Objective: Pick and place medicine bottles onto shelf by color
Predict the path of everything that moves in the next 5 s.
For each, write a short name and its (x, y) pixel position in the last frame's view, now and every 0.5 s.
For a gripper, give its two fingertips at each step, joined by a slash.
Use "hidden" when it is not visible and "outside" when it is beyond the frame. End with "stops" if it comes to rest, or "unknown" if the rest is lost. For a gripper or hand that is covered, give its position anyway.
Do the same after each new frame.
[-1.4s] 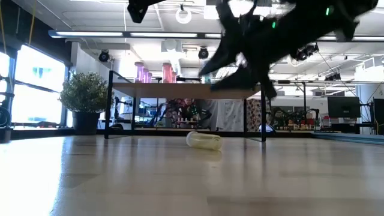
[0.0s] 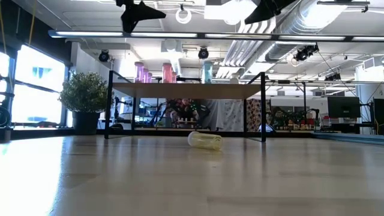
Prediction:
yellow medicine bottle: (234, 82) (234, 82) (234, 82) (234, 82) (234, 82) (234, 81) (234, 79) (239, 60) (245, 22) (245, 25) (242, 52)
robot's right gripper: (244, 21)/(245, 23) (245, 52)/(239, 52) (243, 75)/(232, 72) (241, 82)/(230, 79) (240, 87)/(229, 84) (239, 87)/(232, 85) (238, 86)/(232, 84) (236, 66)/(232, 65) (236, 14)/(237, 17) (240, 13)/(242, 18) (239, 41)/(242, 46)

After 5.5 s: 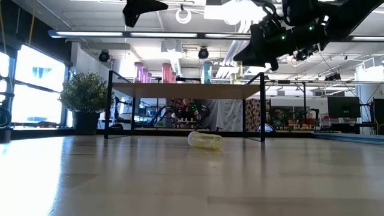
robot's left gripper: (168, 7)/outside (168, 7)/outside (168, 8)/outside (168, 8)/outside (168, 8)/outside (168, 8)/outside (168, 8)/outside (167, 11)/outside (166, 13)/outside stops
robot's right gripper: (234, 60)/(237, 63) (232, 66)/(236, 69) (233, 69)/(236, 72) (233, 69)/(237, 72) (232, 67)/(237, 71) (232, 62)/(237, 66) (237, 40)/(240, 47) (245, 47)/(247, 51) (237, 69)/(239, 72) (237, 76)/(239, 78) (235, 74)/(237, 77)

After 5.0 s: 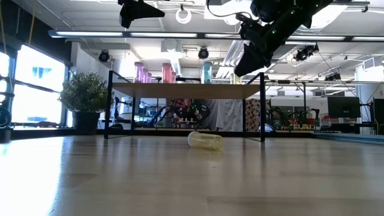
robot's left gripper: (165, 14)/(170, 0) (162, 22)/(167, 11) (158, 30)/(161, 21) (139, 42)/(140, 34) (132, 47)/(133, 41) stops
robot's right gripper: (235, 74)/(237, 77) (229, 46)/(232, 54) (227, 6)/(230, 17) (218, 15)/(222, 25) (199, 44)/(210, 59) (191, 87)/(205, 97) (186, 114)/(203, 121) (197, 123)/(215, 129) (212, 143)/(228, 146) (210, 143)/(223, 145) (194, 138)/(211, 142)

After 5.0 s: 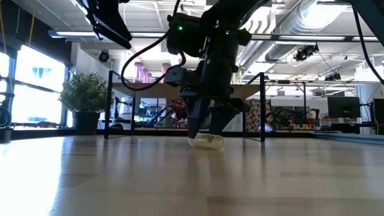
yellow medicine bottle: (206, 141) (206, 141) (205, 130) (204, 119) (210, 101) (225, 71) (252, 42) (269, 33) (253, 41) (248, 56) (238, 64)
robot's left gripper: (131, 48)/(132, 42) (131, 48)/(132, 42) (132, 48)/(132, 42) (132, 48)/(132, 42) (131, 45)/(132, 40) (130, 40)/(131, 35) (131, 39)/(132, 33) (135, 35)/(137, 29) stops
robot's right gripper: (194, 138)/(211, 142) (189, 136)/(206, 141) (192, 142)/(205, 145) (187, 131)/(196, 134) (199, 104)/(206, 106) (212, 76)/(217, 76) (238, 31)/(243, 31) (261, 32)/(267, 34) (248, 32)/(253, 37) (243, 46)/(248, 49) (230, 56)/(236, 58)

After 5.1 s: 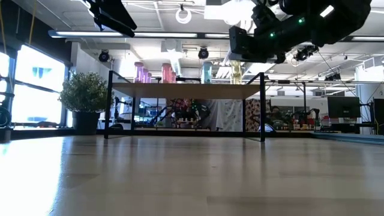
yellow medicine bottle: (236, 66) (237, 74) stops
robot's left gripper: (135, 35)/(137, 30) (135, 35)/(137, 30) (135, 35)/(137, 30) (135, 35)/(137, 30) (135, 35)/(137, 30) (135, 35)/(137, 30) (135, 35)/(137, 29) (140, 16)/(140, 3) (126, 23)/(122, 7) (119, 30)/(111, 14) (115, 44)/(107, 31)
robot's right gripper: (230, 57)/(235, 59) (231, 67)/(237, 69) (231, 70)/(238, 71) (230, 69)/(240, 71) (233, 66)/(243, 67) (235, 64)/(245, 66) (236, 55)/(246, 57) (244, 17)/(252, 25) outside/(257, 5) outside (266, 1)/(273, 7)

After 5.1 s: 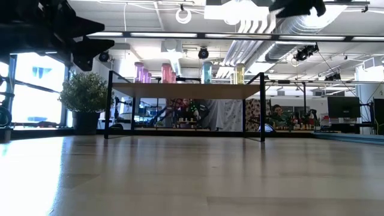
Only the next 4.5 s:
robot's right gripper: (268, 9)/(275, 15) (286, 45)/(292, 50) (290, 55)/(292, 57) (293, 75)/(294, 77) (294, 77)/(295, 79) (297, 67)/(297, 69) stops

